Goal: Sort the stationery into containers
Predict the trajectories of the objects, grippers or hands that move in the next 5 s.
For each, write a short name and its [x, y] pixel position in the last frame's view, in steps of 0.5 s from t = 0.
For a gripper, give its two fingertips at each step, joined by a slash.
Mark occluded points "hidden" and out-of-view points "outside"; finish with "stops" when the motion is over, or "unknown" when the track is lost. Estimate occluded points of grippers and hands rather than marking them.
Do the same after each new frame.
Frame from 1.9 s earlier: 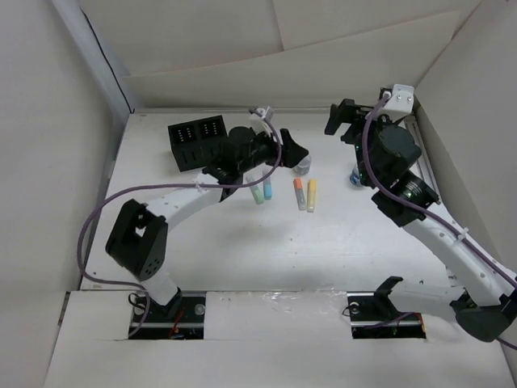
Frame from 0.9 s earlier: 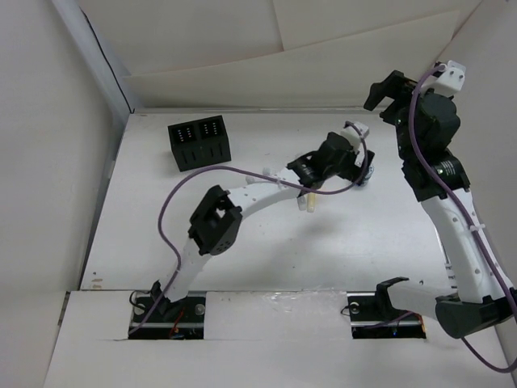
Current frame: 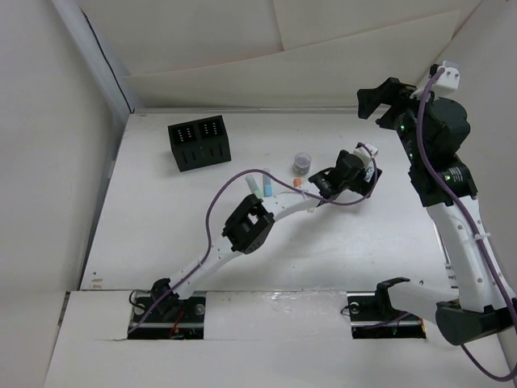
blue tub with patterned lid: [364, 175] [365, 175] [365, 175] [366, 175] [368, 175] [371, 176] [365, 181] [360, 187] hidden hidden [355, 183]
robot's left gripper: [350, 172]/[373, 185] [359, 170]/[375, 179] [343, 173]/[367, 185] [360, 158]/[385, 170] [359, 168]/[381, 179] [366, 169]/[377, 175] [353, 174]/[364, 179] [339, 177]/[363, 190] [357, 175]/[381, 191] [353, 172]/[378, 186] [342, 173]/[368, 184]
robot's right gripper: [362, 90]/[392, 96] [360, 94]/[390, 99] [359, 96]/[389, 100] [365, 95]/[394, 101] [365, 98]/[395, 104] [367, 100]/[397, 105] [387, 106]/[393, 109] [384, 117]/[403, 128] [378, 117]/[398, 127] [374, 116]/[398, 126] [371, 116]/[395, 124]

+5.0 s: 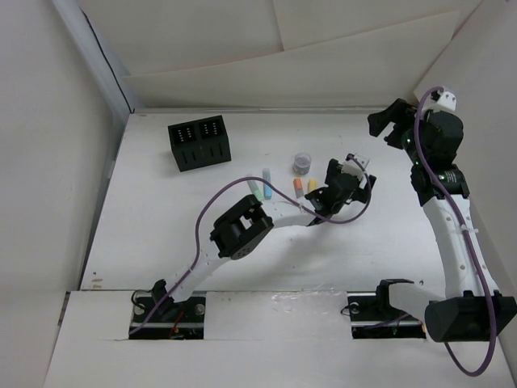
robot's left gripper: [342, 173]/[368, 184] [341, 173]/[367, 185] [351, 164]/[377, 175] [349, 164]/[375, 174] [338, 167]/[365, 176] [341, 168]/[362, 175] [336, 171]/[350, 175] [322, 185]/[337, 191] [303, 165]/[320, 168] [213, 122]/[229, 117] [173, 127]/[187, 119]
robot's right gripper: [371, 115]/[395, 124] [369, 116]/[393, 123] [368, 115]/[392, 123] [367, 114]/[392, 121] [364, 115]/[388, 121] [363, 114]/[388, 121] [358, 115]/[383, 121] [354, 121]/[378, 126] [357, 123]/[382, 128] [328, 146]/[351, 149] [323, 146]/[347, 148]

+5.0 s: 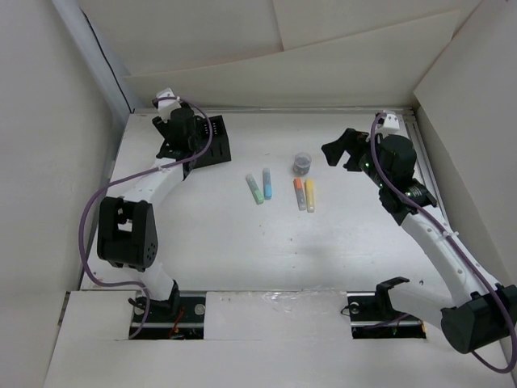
robot's left gripper: [173, 127]/[188, 119] [175, 133]/[189, 127] [173, 132]/[186, 126] [176, 138]/[193, 129] [173, 119]/[194, 106] [176, 123]/[200, 113] [168, 128]/[191, 118] [171, 131]/[189, 124] [169, 133]/[185, 127] [166, 134]/[182, 126] [165, 130]/[181, 122]
robot's right gripper: [323, 146]/[347, 148] [322, 147]/[345, 149] [319, 148]/[343, 150] [318, 148]/[342, 149] [317, 147]/[340, 148] [314, 149]/[338, 149] [314, 151]/[338, 152] [311, 153]/[334, 153] stops

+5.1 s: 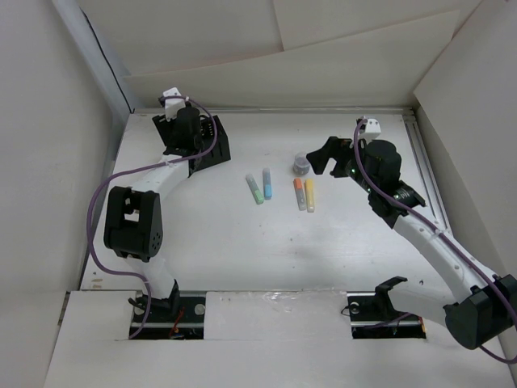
robot's left gripper: [164, 128]/[181, 120] [165, 125]/[182, 117] [169, 129]/[185, 122] [163, 131]/[186, 120] [213, 115]/[226, 111] [288, 165]/[313, 172] [292, 162]/[316, 168] [292, 159]/[313, 164] [292, 161]/[306, 164] [268, 120]/[285, 120] [172, 131]/[186, 122]
robot's right gripper: [308, 154]/[332, 154] [307, 156]/[330, 154] [307, 156]/[330, 154] [306, 157]/[329, 155] [330, 152]/[333, 153] [346, 142]/[370, 151] [344, 144]/[368, 152] [340, 146]/[364, 153] [339, 147]/[362, 153] [344, 148]/[367, 155] [334, 152]/[357, 158]

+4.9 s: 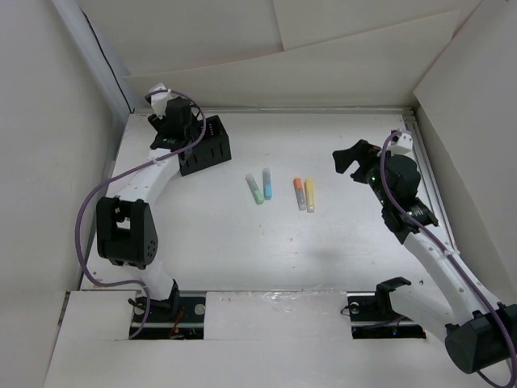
robot's left gripper: [173, 127]/[187, 118] [177, 136]/[191, 127] [174, 138]/[187, 130] [170, 141]/[189, 131] [187, 124]/[197, 119] [239, 175]/[247, 172] [244, 183]/[256, 180] [246, 179]/[255, 177] [248, 179]/[253, 178] [245, 171]/[250, 169] [226, 125]/[232, 123]
robot's right gripper: [335, 152]/[359, 158] [334, 152]/[357, 158] [334, 152]/[357, 158] [332, 153]/[355, 159] [334, 160]/[334, 160] stops

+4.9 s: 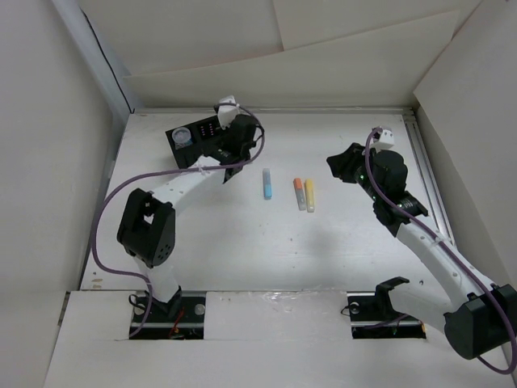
robot's left gripper: [237, 137]/[243, 134] [200, 98]/[205, 95] [195, 108]/[200, 106] [190, 105]/[194, 103] [191, 107]/[196, 106] [195, 115]/[199, 113] [192, 116]/[205, 111] [246, 101]/[251, 100] [264, 167]/[274, 167] [262, 172]/[271, 173] [263, 173]/[269, 173]

